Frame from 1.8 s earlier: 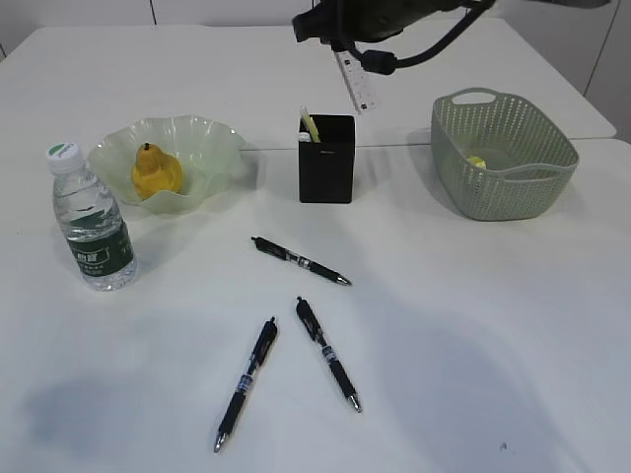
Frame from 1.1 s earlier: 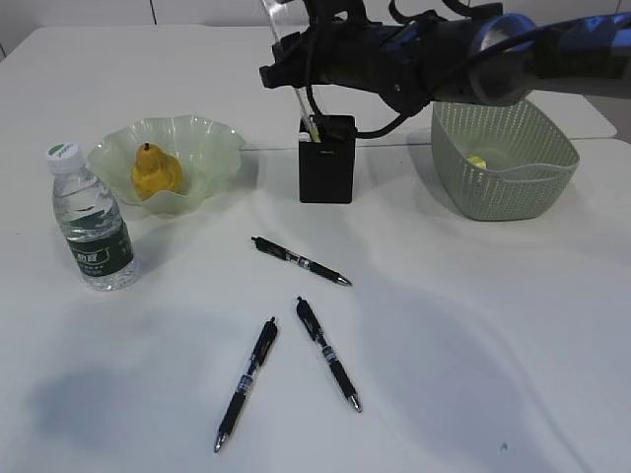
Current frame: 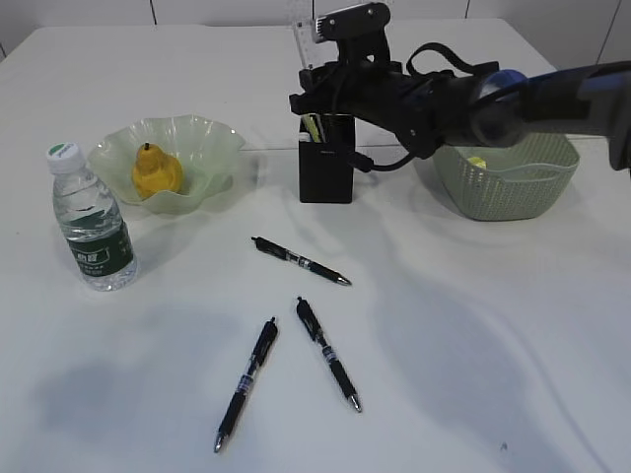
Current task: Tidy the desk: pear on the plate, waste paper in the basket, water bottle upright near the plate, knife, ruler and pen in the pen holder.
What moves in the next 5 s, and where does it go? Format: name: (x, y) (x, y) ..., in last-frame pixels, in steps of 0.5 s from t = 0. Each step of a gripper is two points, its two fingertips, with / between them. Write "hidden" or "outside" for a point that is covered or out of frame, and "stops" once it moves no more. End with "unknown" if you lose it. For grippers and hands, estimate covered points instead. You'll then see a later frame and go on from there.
clear plastic ruler: (314, 82) (315, 86) (318, 97) (318, 139) stops
robot's right gripper: (304, 80)/(324, 73) (304, 84)/(324, 77) (310, 95)/(331, 89) (313, 106)/(338, 99) (322, 65)/(349, 60) (357, 68)/(388, 63) (356, 124)/(389, 121) (322, 153)/(357, 155) (295, 196)/(331, 194) (319, 286)/(355, 283) (311, 320)/(345, 312)

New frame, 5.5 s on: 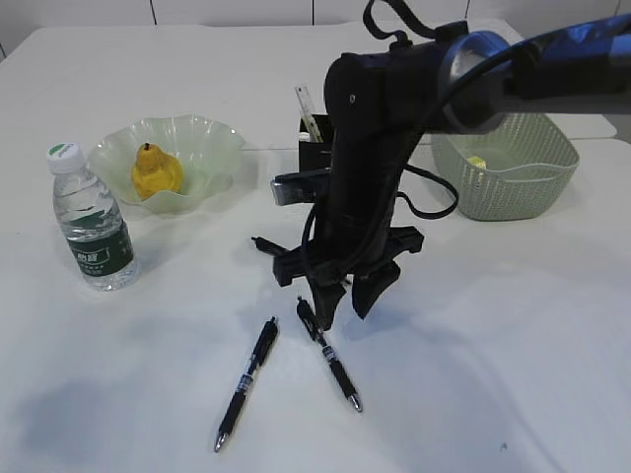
black click pen: (329, 354) (329, 354) (329, 354) (330, 354) (331, 355) (332, 355) (337, 354) (330, 336) (316, 280) (313, 183) (316, 98)
robot's right gripper: (322, 324)/(354, 314) (306, 322)/(337, 309) (307, 338)/(337, 325) (307, 345)/(337, 331) (316, 346)/(345, 330) (316, 347)/(345, 332) (323, 344)/(335, 338) (328, 346)/(337, 341) (295, 288)/(305, 284) (297, 147)/(307, 143) (295, 87)/(305, 82)

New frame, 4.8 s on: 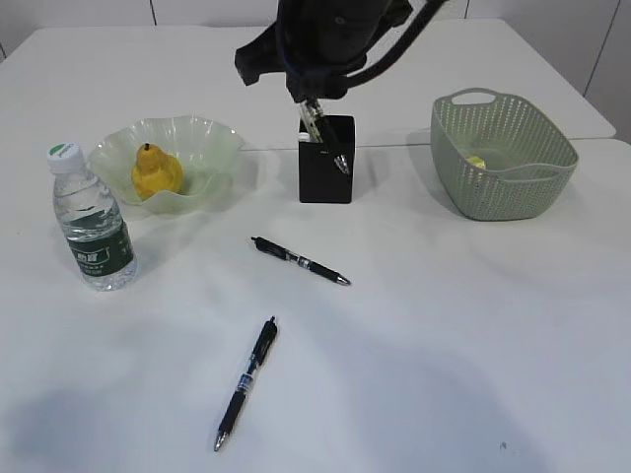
black click pen: (311, 107) (325, 84) (326, 66) (325, 50) (327, 35) (332, 58) (336, 85) (337, 95) (337, 95) (336, 106) (329, 134)
robot's right gripper: (298, 93)/(308, 88) (310, 76)/(320, 71) (351, 27)/(361, 24) (316, 37)/(325, 34) (327, 18)/(336, 16) (324, 52)/(332, 50) (334, 70)/(342, 67) (334, 89)/(341, 86) (334, 88)/(342, 85) (333, 97)/(341, 94) (330, 101)/(344, 96)

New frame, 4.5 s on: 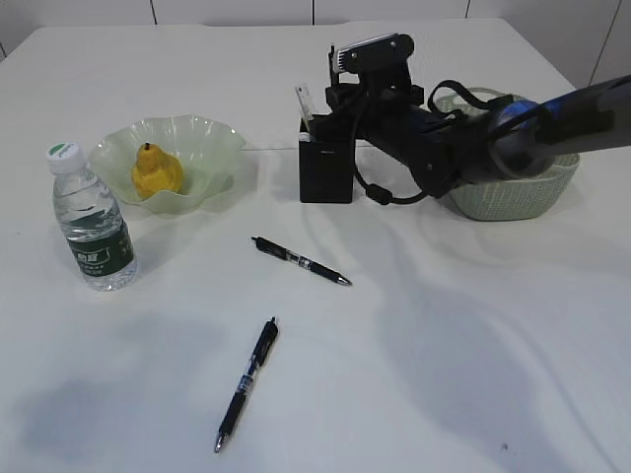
black click pen: (336, 104) (329, 133) (326, 145) (326, 145) (326, 145) (326, 145) hidden hidden hidden hidden hidden
robot's right gripper: (333, 96)/(341, 93) (330, 101)/(344, 96) (330, 104)/(346, 99) (346, 75)/(364, 69) (354, 92)/(372, 86) (287, 147)/(305, 139) (296, 218)/(308, 205) (287, 232)/(298, 220) (280, 243)/(290, 231) (284, 265)/(295, 253) (294, 269)/(303, 257)

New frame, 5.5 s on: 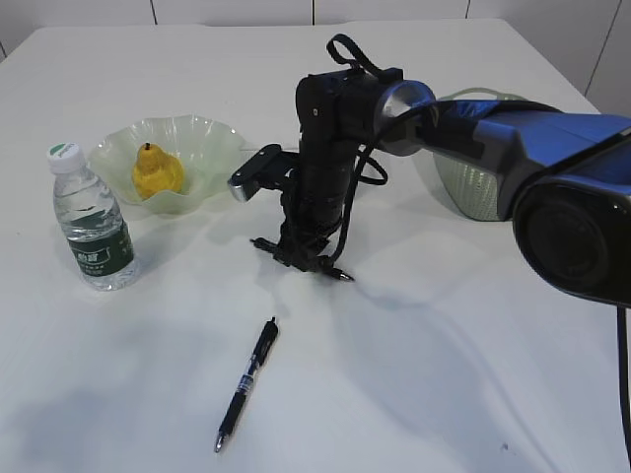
black click pen: (302, 259) (298, 215) (295, 171) (292, 118) (313, 38) (340, 2) (342, 10) (353, 19) (339, 24) (336, 43) (340, 71)
robot's right gripper: (300, 267)/(307, 257) (297, 267)/(301, 262) (264, 203)/(270, 199) (285, 119)/(292, 116) (313, 19)/(322, 17) outside (340, 4)/(350, 2) (346, 7)/(355, 5) (334, 30)/(343, 28) (325, 50)/(334, 48) (339, 83)/(347, 81)

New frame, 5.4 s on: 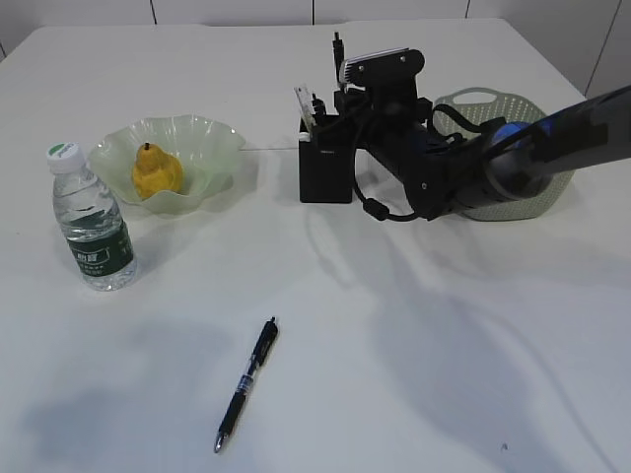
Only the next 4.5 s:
black click pen: (344, 94) (344, 94) (340, 90) (337, 92) (334, 95) (331, 98) (329, 102) (329, 107) (329, 111) (329, 112)
robot's right gripper: (338, 101)/(346, 99) (338, 102)/(346, 100) (333, 96)/(341, 94) (332, 100)/(339, 98) (327, 93)/(334, 91) (326, 109)/(333, 107) (325, 111)/(332, 109) (325, 114)/(333, 112) stops

